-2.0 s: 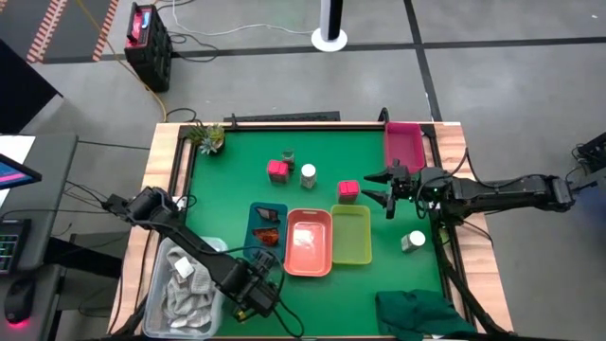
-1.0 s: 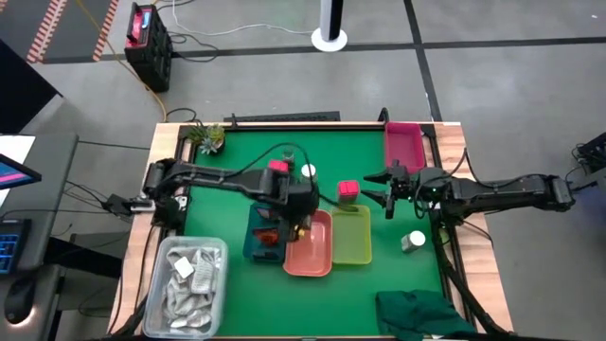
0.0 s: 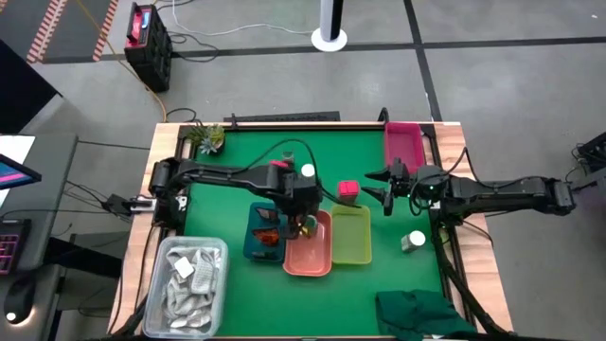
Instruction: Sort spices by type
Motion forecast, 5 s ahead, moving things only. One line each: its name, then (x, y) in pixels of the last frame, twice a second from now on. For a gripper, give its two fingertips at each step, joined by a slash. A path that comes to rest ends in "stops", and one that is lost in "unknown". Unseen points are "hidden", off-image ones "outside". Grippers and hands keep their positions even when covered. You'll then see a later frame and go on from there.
robot's left gripper: (302, 206)/(299, 226) (293, 159)/(298, 175) (292, 137)/(299, 152) (288, 138)/(297, 151) (285, 144)/(296, 156) (282, 147)/(292, 158) (284, 145)/(295, 156) (284, 149)/(293, 162) (285, 150)/(293, 163) stops

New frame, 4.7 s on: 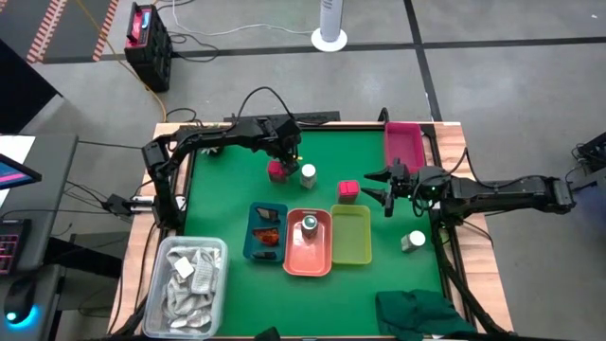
green-lidded spice jar: hidden (293, 152) (303, 184) (306, 212) (304, 231) (301, 250) stops
robot's left gripper: (288, 151)/(293, 160) (294, 141)/(299, 150) (311, 155)/(313, 167) (310, 230)/(308, 244) (301, 237)/(302, 250) (303, 242)/(303, 257) (305, 222)/(306, 239) (304, 176)/(308, 191) (292, 157)/(295, 172) (278, 149)/(279, 164) (278, 153)/(279, 168)

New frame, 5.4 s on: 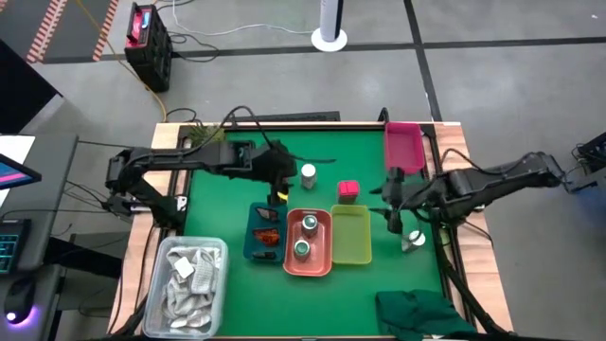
white-lidded spice jar: (413, 242) hidden hidden hidden (413, 242) (413, 242) hidden hidden hidden hidden (395, 170)
robot's left gripper: (292, 166)/(294, 183) (288, 171)/(290, 188) (287, 171)/(288, 188) (286, 171)/(287, 188) (286, 168)/(286, 185) (280, 168)/(280, 185) (280, 169)/(281, 187) (281, 181)/(282, 199) (269, 178)/(272, 195) stops
robot's right gripper: (369, 211)/(371, 194) (401, 243)/(401, 226) (418, 245)/(419, 227) (417, 242)/(419, 225) (404, 233)/(405, 216) (406, 237)/(408, 213) (415, 246)/(417, 222) (418, 250)/(420, 226) (414, 248)/(415, 231) (406, 233)/(408, 220) (394, 176)/(402, 166)

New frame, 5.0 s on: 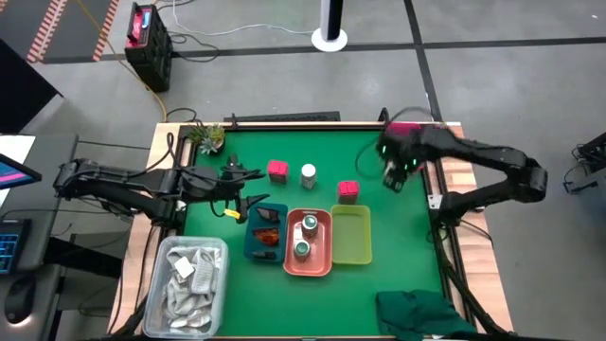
white-lidded spice jar: (395, 170) hidden hidden (401, 130) (402, 138) (403, 141) (403, 142) hidden (403, 142) stops
robot's right gripper: (394, 176)/(402, 166) (402, 148)/(412, 141) (396, 135)/(407, 131) (395, 136)/(407, 131) (398, 144)/(408, 137) (397, 151)/(406, 140) (397, 142)/(407, 129) (342, 163)/(347, 145) (313, 177)/(316, 160) (303, 179)/(304, 161) (304, 180)/(305, 157)

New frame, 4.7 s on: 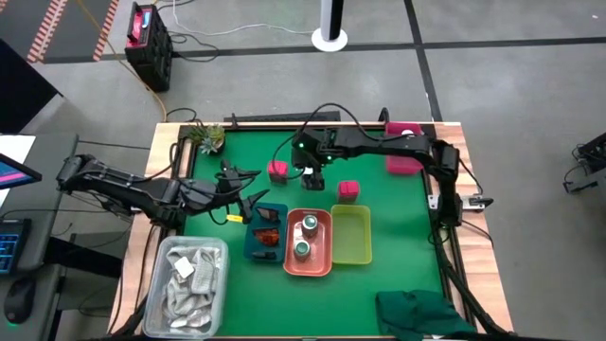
white-lidded spice jar: (308, 176) (308, 176) (309, 173) (311, 169) hidden hidden hidden hidden hidden (406, 153) (406, 153)
robot's left gripper: (262, 172)/(269, 189) (262, 172)/(270, 189) (262, 172)/(269, 188) (262, 171)/(269, 188) (261, 171)/(269, 187) (261, 169)/(269, 185) (262, 169)/(269, 185) (262, 169)/(269, 185) (262, 169)/(269, 185) (261, 163)/(270, 178) (264, 156)/(274, 171)
robot's right gripper: (303, 180)/(303, 160) (306, 180)/(307, 158) (303, 182)/(307, 162) (310, 178)/(312, 167) (335, 166)/(339, 154) (378, 157)/(387, 147) (399, 154)/(411, 148) (399, 158)/(412, 151) (401, 154)/(415, 146) (385, 152)/(397, 141) (349, 193)/(350, 175)

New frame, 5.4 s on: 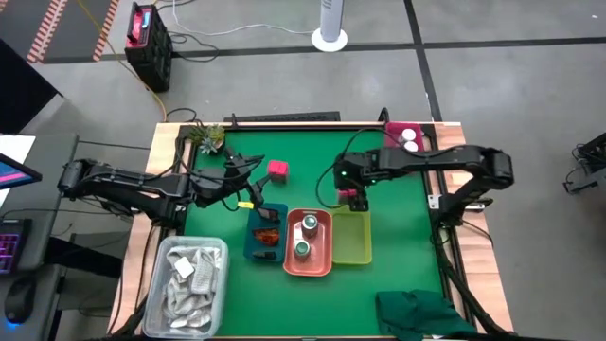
red-lidded spice container: (347, 192) (347, 192) (347, 192) hidden hidden hidden hidden hidden (353, 220) stops
robot's left gripper: (266, 156)/(275, 171) (266, 157)/(275, 172) (266, 157)/(275, 172) (266, 157)/(275, 172) (268, 159)/(276, 175) (269, 162)/(277, 178) (269, 163)/(277, 179) (269, 163)/(277, 179) (264, 160)/(273, 175) (247, 159)/(257, 173) (248, 165)/(257, 181)
robot's right gripper: (346, 201)/(346, 177) (349, 199)/(349, 177) (347, 199)/(346, 187) (349, 191)/(349, 179) (353, 213)/(354, 199) (350, 226)/(351, 213) (351, 230)/(352, 216) (352, 227)/(353, 209) (324, 204)/(324, 185) (282, 184)/(285, 166) (270, 177)/(272, 160)

